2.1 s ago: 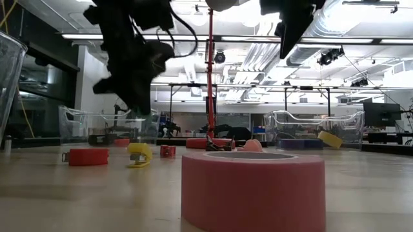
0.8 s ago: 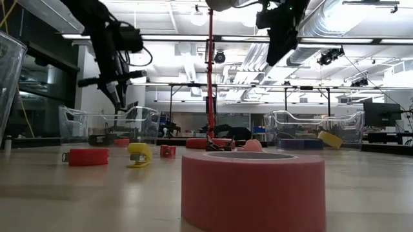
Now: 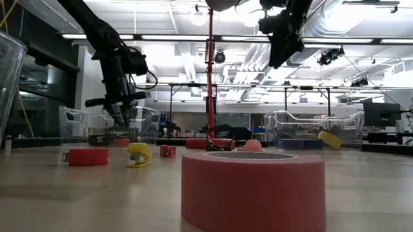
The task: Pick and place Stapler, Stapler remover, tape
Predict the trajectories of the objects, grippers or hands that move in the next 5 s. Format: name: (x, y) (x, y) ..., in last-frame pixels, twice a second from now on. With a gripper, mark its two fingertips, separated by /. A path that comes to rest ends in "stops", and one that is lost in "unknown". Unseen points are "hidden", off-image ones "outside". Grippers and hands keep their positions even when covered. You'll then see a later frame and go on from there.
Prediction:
small dark staple remover: (124, 123) (124, 129) (123, 137) stops
robot's left gripper: (124, 128)/(127, 127) (122, 128)/(131, 127) (124, 126)/(134, 124) (136, 103)/(145, 101) (141, 99)/(152, 97) (147, 96)/(160, 94) (151, 111)/(166, 109) (153, 124)/(170, 121) (160, 123)/(176, 119) (160, 130)/(178, 127) (165, 136)/(184, 132)
robot's right gripper: (271, 67)/(275, 69) (271, 67)/(275, 69) (272, 67)/(276, 70) (279, 69)/(282, 71) (289, 62)/(291, 64) (298, 53)/(299, 56) stops

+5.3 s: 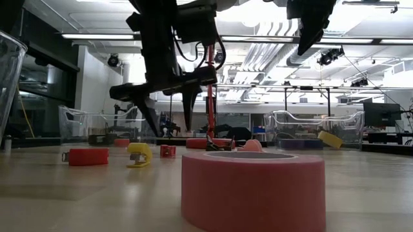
small red stapler: (168, 151) (168, 151) (168, 151) (164, 147) (159, 139) (145, 104) (136, 105) (134, 116) (138, 129) (138, 142) (138, 142)
robot's left gripper: (159, 137)/(188, 131) (155, 144)/(181, 141) (152, 156)/(179, 154) (151, 159)/(167, 159) (157, 144)/(163, 144) (144, 108)/(148, 109) (136, 108)/(139, 108) (134, 120)/(137, 121) (138, 128)/(142, 128) (133, 127)/(143, 128) (134, 111)/(145, 112)

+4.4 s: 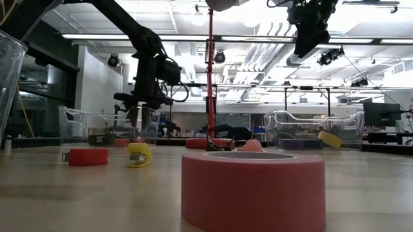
red stapler with metal tab: (87, 157) (87, 157) (87, 157) (87, 157) (87, 157) (87, 157) (87, 157) (87, 157) (87, 157) (87, 156) (95, 145)
robot's left gripper: (134, 127)/(144, 128) (133, 115)/(144, 116) (141, 97)/(151, 96) (142, 90)/(150, 89) (140, 84)/(148, 81) (130, 78)/(139, 72) (89, 102)/(106, 96) (80, 130)/(96, 123) (77, 158)/(83, 160) (79, 168)/(80, 170) (88, 150)/(90, 150)
robot's right gripper: (296, 55)/(299, 58) (296, 55)/(300, 58) (298, 56)/(302, 59) (302, 56)/(304, 59) (301, 51)/(300, 57) (323, 64)/(319, 70) (331, 59)/(325, 66) stops

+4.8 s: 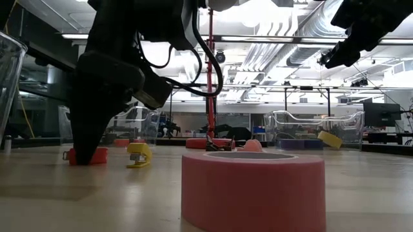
red stapler with metal tab: (87, 156) (106, 129) (126, 102) (140, 95) (132, 115) (132, 129) (135, 140) stops
robot's left gripper: (79, 165)/(79, 167) (109, 118)/(112, 118) (131, 92)/(136, 92) (140, 99)/(145, 99) (129, 120)/(135, 120) (126, 124)/(136, 125) (125, 117)/(142, 119) (130, 102)/(145, 102) (142, 92)/(156, 90) (162, 85)/(182, 78) (188, 108)/(211, 98)
robot's right gripper: (331, 60)/(326, 67) (331, 60)/(326, 67) (330, 65)/(327, 71) (330, 67)/(327, 72) stops

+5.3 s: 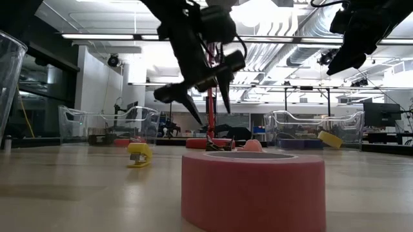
black claw staple remover: (219, 144) (219, 144) (219, 144) (219, 144) (219, 144) (219, 144) (219, 144) (222, 145) (220, 130) (212, 92) (203, 55)
robot's left gripper: (204, 125)/(229, 113) (208, 132)/(233, 121) (182, 98)/(204, 90) (126, 54)/(144, 51) (97, 52)/(115, 47) (88, 57)/(105, 49) (87, 56)/(103, 47) (87, 56)/(103, 47) (87, 56)/(103, 47) (119, 48)/(129, 34) (167, 40)/(172, 25)
robot's right gripper: (329, 69)/(327, 74) (329, 69)/(327, 74) (326, 60)/(322, 67) (295, 61)/(286, 66) (257, 103)/(245, 101) (241, 129)/(219, 125) (238, 149)/(214, 143) (235, 156)/(216, 151) (229, 154)/(222, 153) (217, 126)/(215, 126) (203, 44)/(202, 47)

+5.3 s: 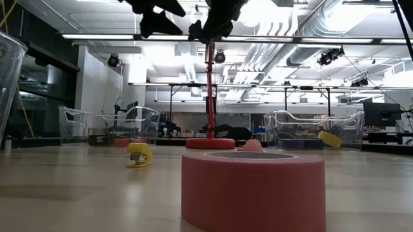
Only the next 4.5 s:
black claw staple remover: (198, 32) (199, 31) (199, 30) (199, 29) (197, 33) (165, 62) (120, 57) hidden hidden hidden
robot's left gripper: (182, 34)/(185, 16) (189, 36)/(193, 20) (193, 36)/(197, 21) (194, 31)/(195, 25) (192, 34)/(193, 29) (160, 59)/(164, 55) (103, 46)/(104, 37) outside outside outside
robot's right gripper: (204, 37)/(204, 40) (201, 33)/(200, 37) (196, 29)/(196, 33) (197, 30)/(197, 34) (208, 34)/(207, 43) (235, 47)/(233, 55) (239, 50)/(237, 58) (242, 73)/(239, 81) (248, 97)/(244, 104) (249, 95)/(244, 103)

